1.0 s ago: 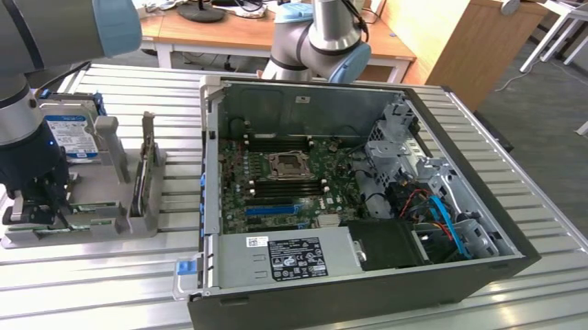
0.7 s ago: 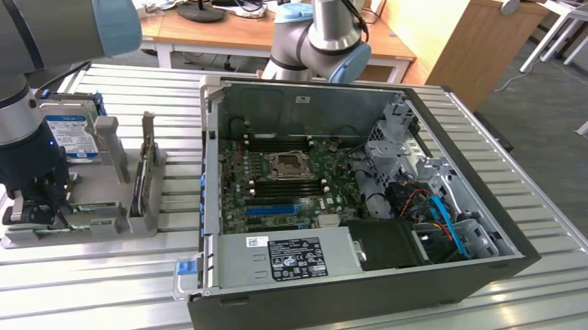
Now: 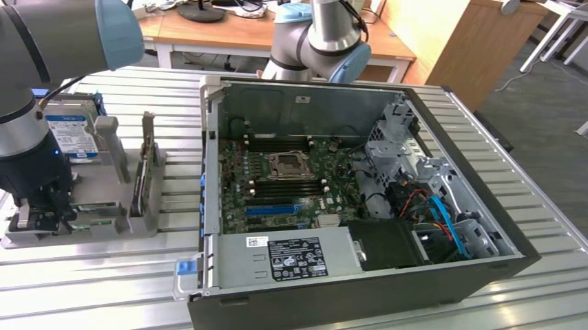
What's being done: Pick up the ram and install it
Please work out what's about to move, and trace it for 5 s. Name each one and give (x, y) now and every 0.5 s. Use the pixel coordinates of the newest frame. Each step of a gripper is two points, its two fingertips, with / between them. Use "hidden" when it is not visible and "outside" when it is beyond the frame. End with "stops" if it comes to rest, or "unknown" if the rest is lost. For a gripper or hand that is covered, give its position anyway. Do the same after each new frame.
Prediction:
black two-finger gripper: (51, 234)/(59, 222) (52, 234)/(59, 222) (53, 234)/(61, 222) (56, 234)/(63, 222) (59, 233)/(65, 221) (62, 233)/(67, 221) stops

